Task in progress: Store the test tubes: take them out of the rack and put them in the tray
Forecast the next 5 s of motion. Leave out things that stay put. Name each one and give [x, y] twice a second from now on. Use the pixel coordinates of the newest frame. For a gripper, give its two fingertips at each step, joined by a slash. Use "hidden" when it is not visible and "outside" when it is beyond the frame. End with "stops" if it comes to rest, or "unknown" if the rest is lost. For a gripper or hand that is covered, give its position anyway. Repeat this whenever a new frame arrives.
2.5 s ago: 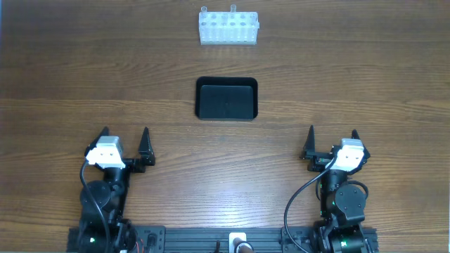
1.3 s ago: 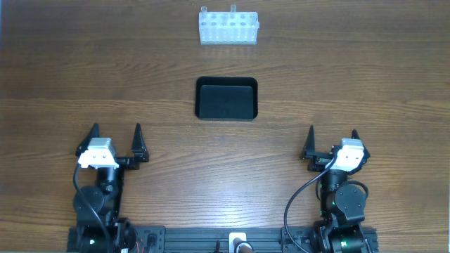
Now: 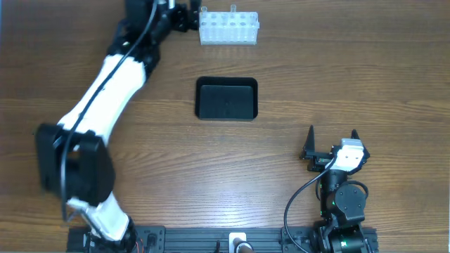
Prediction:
clear test tube: [205, 20] hidden hidden hidden hidden hidden hidden hidden hidden hidden [207, 72]
robot's left gripper: outside outside [187, 3]/[215, 5] [192, 10]/[216, 12] [198, 10]/[211, 10] [203, 9]/[213, 10] [206, 10]/[212, 10] [206, 9]/[209, 9] outside outside [207, 55]/[211, 55]

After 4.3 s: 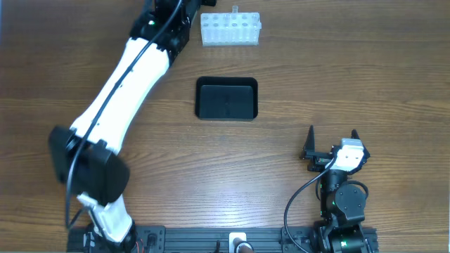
clear test tube: hidden [207, 69] [206, 80] [205, 93] [205, 97] stops
robot's left gripper: outside [206, 46]/[210, 46] [206, 64]/[210, 64] [205, 76]/[210, 76] [204, 72]/[215, 72] [220, 5]/[236, 5] [221, 14]/[236, 15] [226, 14]/[232, 15] [227, 13]/[230, 14] outside [206, 51]/[209, 51]

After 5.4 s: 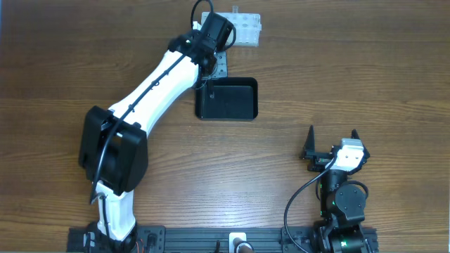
clear test tube: [211, 82] [212, 98] [211, 100] stops
robot's left gripper: [209, 68]/[213, 67] [208, 77]/[218, 77] [180, 18]/[211, 15] [92, 65]/[132, 60] [97, 114]/[136, 113] [108, 127]/[145, 127] stops
robot's right gripper: [313, 127]/[352, 131] [313, 127]/[352, 131] [313, 127]/[352, 131] [313, 127]/[352, 131] [313, 127]/[352, 131] [313, 127]/[352, 131] [313, 127]/[352, 131] [313, 127]/[352, 131] [316, 123]/[355, 127] [319, 53]/[364, 57] [221, 22]/[257, 23]

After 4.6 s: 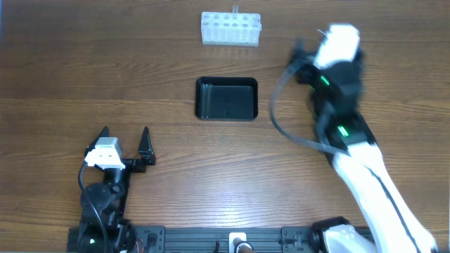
clear test tube: [235, 20] hidden hidden hidden hidden hidden hidden hidden hidden hidden [218, 89]
robot's right gripper: [298, 38]/[341, 38] [213, 17]/[249, 19] [209, 5]/[241, 7] [215, 2]/[247, 4] [221, 8]/[243, 8] [228, 8]/[240, 9] [233, 9]/[238, 9] [235, 9]/[237, 10] outside [224, 30]/[226, 30] [218, 74]/[220, 74]

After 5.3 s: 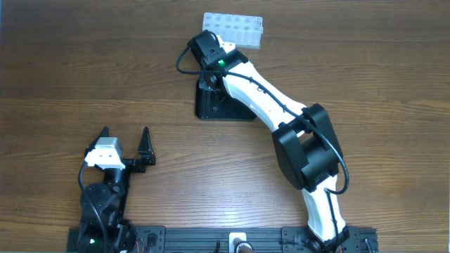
clear test tube: [259, 37] [259, 37] hidden hidden hidden hidden hidden hidden hidden [224, 89] [221, 96]
robot's right gripper: [217, 80]/[220, 80] [211, 83]/[223, 84] [216, 7]/[252, 9] [243, 10]/[276, 11] [247, 19]/[266, 19] [253, 18]/[260, 18] [256, 18]/[258, 18] outside [232, 40]/[234, 40] [225, 74]/[227, 74] [220, 80]/[225, 81]

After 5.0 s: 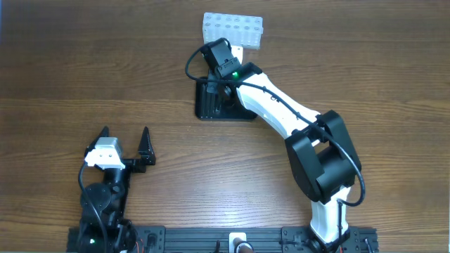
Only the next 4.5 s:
clear test tube: [221, 96] [227, 105] [233, 112] [236, 115] stops
robot's right gripper: [220, 80]/[225, 81] [201, 76]/[231, 76] [286, 65]/[326, 71] [318, 110]/[360, 116] [319, 125]/[359, 131] [311, 128]/[350, 130] [312, 128]/[351, 130] stops

